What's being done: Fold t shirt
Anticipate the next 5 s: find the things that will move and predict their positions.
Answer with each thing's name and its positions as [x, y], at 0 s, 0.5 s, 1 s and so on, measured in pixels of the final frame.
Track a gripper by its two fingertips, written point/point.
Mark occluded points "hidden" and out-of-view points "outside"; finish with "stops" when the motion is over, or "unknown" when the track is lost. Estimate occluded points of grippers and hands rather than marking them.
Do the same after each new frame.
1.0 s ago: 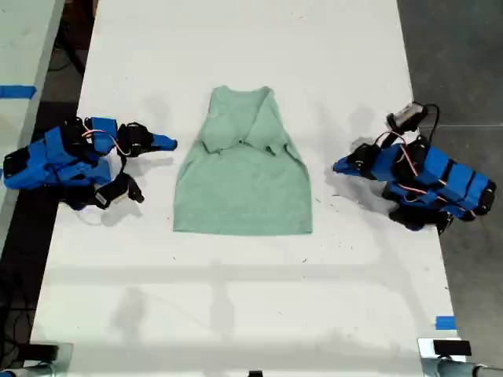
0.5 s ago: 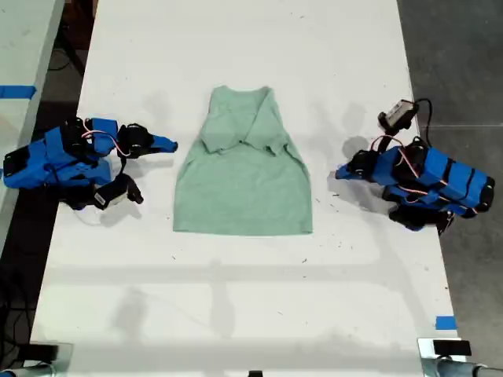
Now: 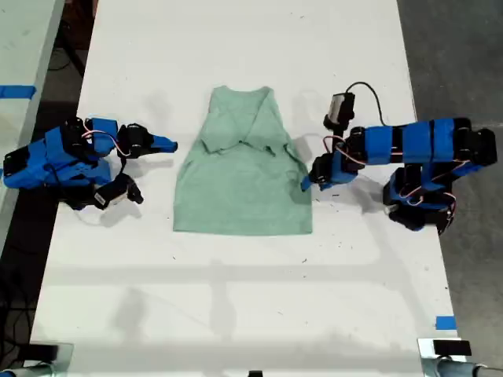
mint green t-shirt: [243, 170] [253, 173] [247, 173] [237, 174] stops
robot's right gripper: [316, 183]/[327, 184] [315, 194]/[317, 194] [286, 187]/[286, 187] [253, 196]/[254, 196] [252, 197]/[271, 195] [303, 177]/[303, 177] [328, 186]/[328, 186] [329, 177]/[329, 177] stops

